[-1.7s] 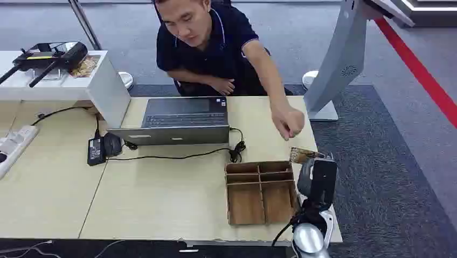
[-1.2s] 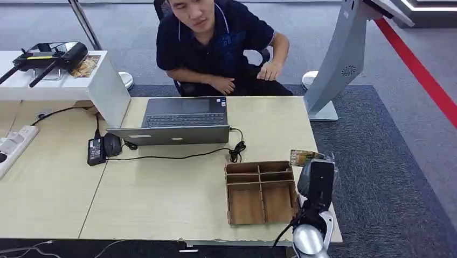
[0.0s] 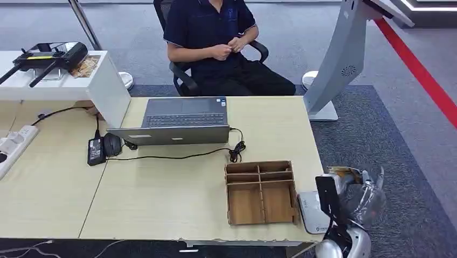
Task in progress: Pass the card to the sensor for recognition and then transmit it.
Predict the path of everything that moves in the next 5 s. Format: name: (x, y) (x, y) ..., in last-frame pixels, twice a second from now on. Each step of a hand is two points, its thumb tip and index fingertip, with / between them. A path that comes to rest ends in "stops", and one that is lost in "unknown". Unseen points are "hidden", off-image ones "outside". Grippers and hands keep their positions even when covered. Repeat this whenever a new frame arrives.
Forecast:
yellow-brown printed card: (344, 175) (339, 185) (329, 192) (318, 196) (314, 189) (323, 170) (335, 157) (320, 152) (299, 146) (291, 145) (266, 112)
robot hand: (348, 177)/(348, 171) (343, 186)/(344, 180) (334, 193)/(336, 187) (323, 196)/(325, 191) (317, 190)/(320, 185) (329, 172)/(330, 166) (344, 161)/(344, 154) (328, 155)/(328, 149) (307, 149)/(306, 143) (298, 148)/(298, 140) (285, 150)/(306, 132)
human hand on the left: (231, 47)/(231, 51) (229, 62)/(232, 68) (227, 74)/(230, 81) (227, 76)/(230, 83) (229, 74)/(232, 81) (230, 74)/(234, 81) (230, 76)/(233, 84) (227, 81)/(230, 88) (223, 83)/(225, 91) (223, 83)/(225, 91) (226, 77)/(228, 84)
human hand on the right: (228, 44)/(231, 49) (229, 61)/(231, 67) (228, 77)/(230, 83) (228, 86)/(231, 91) (230, 89)/(233, 94) (234, 88)/(237, 93) (260, 98)/(258, 103) (292, 124)/(284, 131) (291, 140)/(283, 151) (277, 139)/(272, 148) (258, 107)/(256, 116)

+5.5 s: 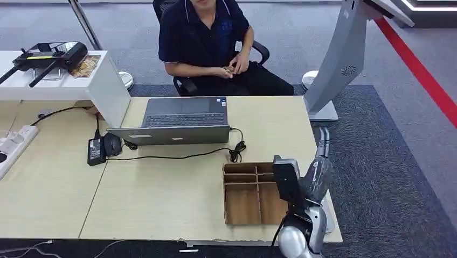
robot hand: (277, 156)/(321, 128) (285, 166)/(329, 135) (286, 171)/(327, 138) (281, 176)/(316, 139) (272, 182)/(302, 140) (264, 185)/(290, 144) (261, 187)/(285, 147) (261, 188)/(286, 149) (264, 188)/(292, 148) (261, 186)/(287, 148) (257, 185)/(282, 147)
human hand on the left: (231, 69)/(232, 75) (230, 56)/(231, 61) (232, 63)/(232, 68) (236, 61)/(236, 66) (238, 60)/(238, 65) (240, 59)/(240, 64) (237, 61)/(237, 66) (233, 59)/(232, 64) (233, 58)/(232, 63) (232, 57)/(231, 62) (234, 65)/(235, 73)
human hand on the right: (231, 65)/(233, 72) (232, 59)/(233, 65) (232, 62)/(234, 70) (235, 60)/(239, 68) (236, 57)/(241, 66) (238, 56)/(243, 65) (236, 59)/(240, 68) (233, 59)/(236, 66) (232, 58)/(235, 65) (231, 57)/(234, 63) (236, 71)/(239, 77)

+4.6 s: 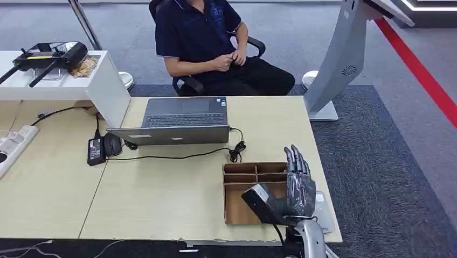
human hand on the left: (232, 56)/(231, 61) (235, 67)/(235, 76) (238, 78)/(239, 91) (240, 78)/(242, 92) stops
human hand on the right: (231, 56)/(234, 63) (237, 75)/(241, 80) (243, 93)/(247, 98) (245, 95)/(249, 100) stops

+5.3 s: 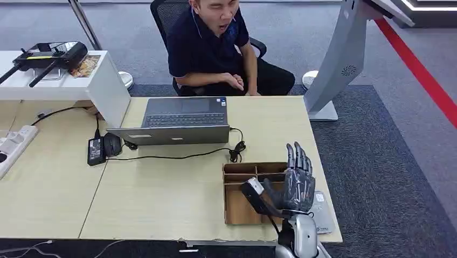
robot's right hand: (288, 160) (295, 161) (297, 162) (297, 162) stops

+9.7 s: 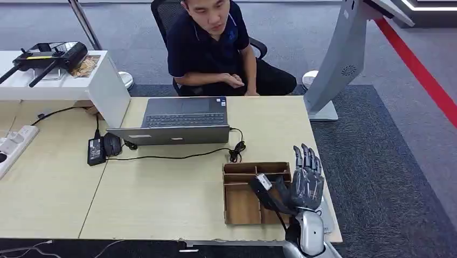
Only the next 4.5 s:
robot hand: (278, 177)/(294, 146) (280, 177)/(292, 150) (281, 176)/(290, 153) (281, 176)/(287, 157) (280, 176)/(284, 163) (277, 177)/(281, 169) (277, 178)/(280, 171) (281, 176)/(283, 169) (285, 174)/(286, 167) (288, 173)/(288, 166)
human hand on the right: (245, 96)/(250, 101) (245, 96)/(250, 101) (245, 96)/(250, 101) (244, 96)/(250, 101) (244, 96)/(250, 101) (245, 95)/(251, 100) (252, 93)/(258, 98) (270, 89)/(271, 96) (288, 85)/(285, 94) (298, 83)/(293, 93)

